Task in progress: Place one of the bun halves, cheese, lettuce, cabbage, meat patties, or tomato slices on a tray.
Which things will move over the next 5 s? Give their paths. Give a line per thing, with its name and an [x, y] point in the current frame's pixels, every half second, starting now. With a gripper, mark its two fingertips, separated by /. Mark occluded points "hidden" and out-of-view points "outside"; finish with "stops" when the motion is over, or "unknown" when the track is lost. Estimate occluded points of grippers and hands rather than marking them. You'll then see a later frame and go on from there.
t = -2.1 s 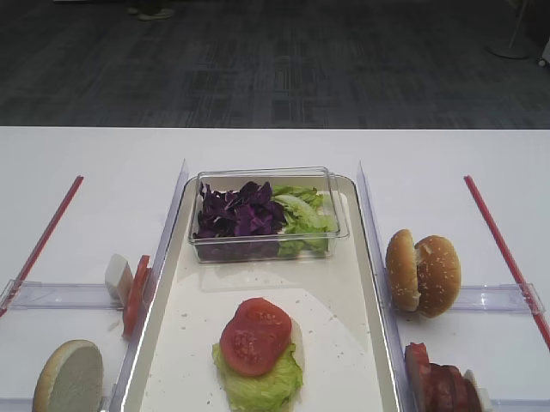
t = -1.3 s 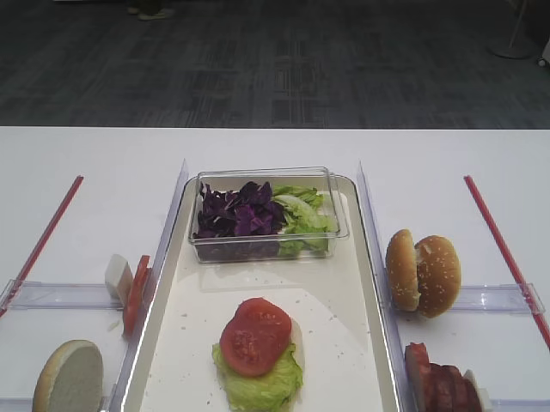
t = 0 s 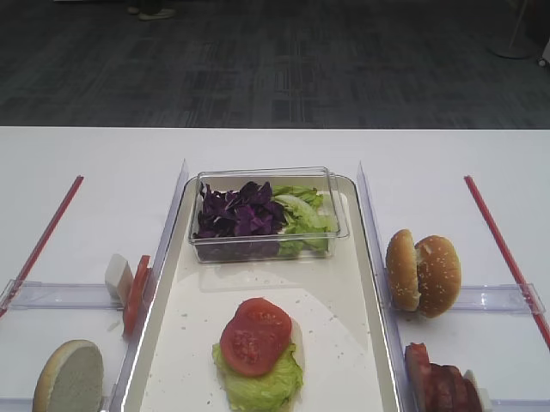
robot's right gripper: outside outside outside outside outside outside outside [544, 287]/outside [491, 313]/outside [446, 358]/[511, 349] [390, 382]/[458, 373]

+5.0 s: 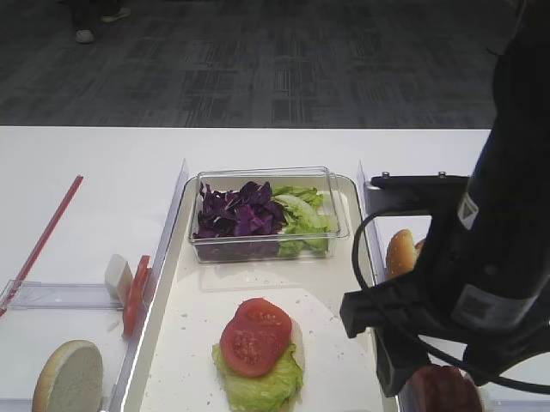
robot's right gripper: [395, 385]/[462, 375] [378, 371]/[441, 366] [365, 366]/[426, 363] [365, 361]/[425, 359] [366, 373]/[426, 370] [359, 384]/[418, 380] [363, 389]/[419, 385] [382, 393]/[423, 387] [400, 394]/[424, 390] [411, 394]/[425, 392] [412, 395]/[425, 392]

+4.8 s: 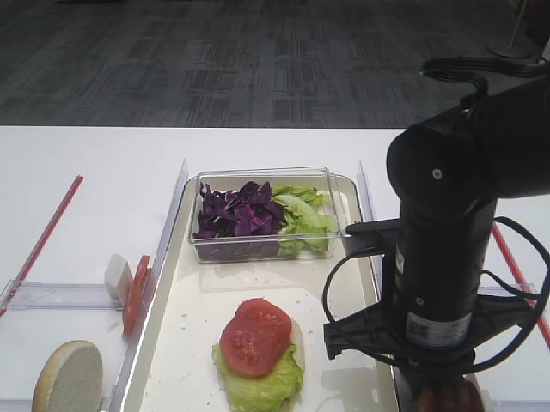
round pink meat slice: [423, 386] [423, 384] [423, 383] [420, 376] [405, 357] [393, 361] [359, 365] [310, 337] [270, 309] [259, 307] [252, 307]
robot's right gripper: [411, 394]/[425, 392] [413, 395]/[426, 393] [413, 396]/[427, 393] [407, 372]/[420, 369] [392, 349]/[405, 347] [389, 352]/[401, 349] [350, 368]/[363, 366] [303, 340]/[315, 340] [265, 307]/[275, 308] [246, 314]/[255, 317] [250, 304]/[258, 307]

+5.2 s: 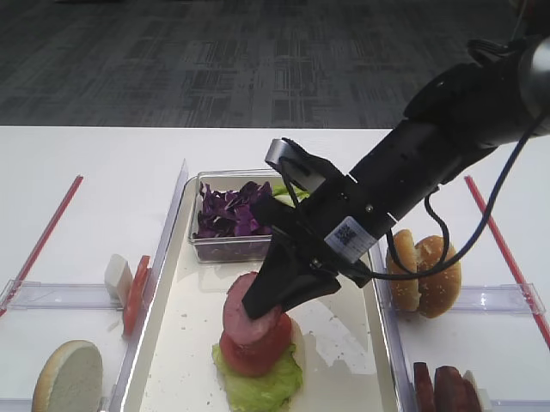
round pink meat slice: [251, 309] [255, 325] [255, 331] [253, 329] [252, 333] [253, 343] [253, 343] [256, 347] [257, 348] [259, 349] [262, 348]
robot's right gripper: [251, 306]/[258, 310] [254, 323]/[262, 326] [253, 330]/[260, 332] [252, 329]/[260, 332] [250, 331]/[257, 334] [254, 342]/[261, 345] [252, 342]/[264, 346] [246, 339]/[270, 349] [246, 339]/[271, 349] [253, 344]/[279, 354] [283, 322]/[308, 332]

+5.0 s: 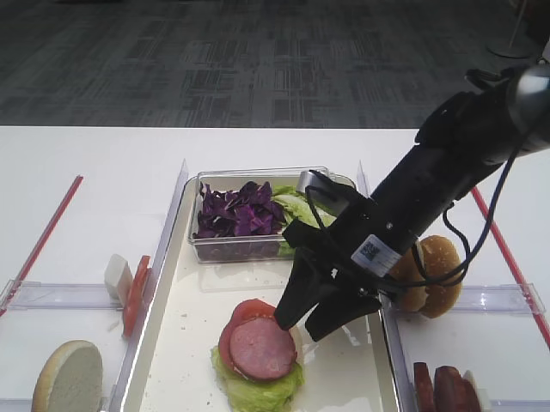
robot's right gripper: [283, 322]/[308, 332] [286, 309]/[312, 319] [297, 270]/[324, 277] [327, 219]/[357, 223] [372, 215]/[404, 213] [401, 213]/[433, 206] [455, 197]/[489, 195] [510, 190]/[545, 190] [508, 186]/outside [521, 137]/outside outside

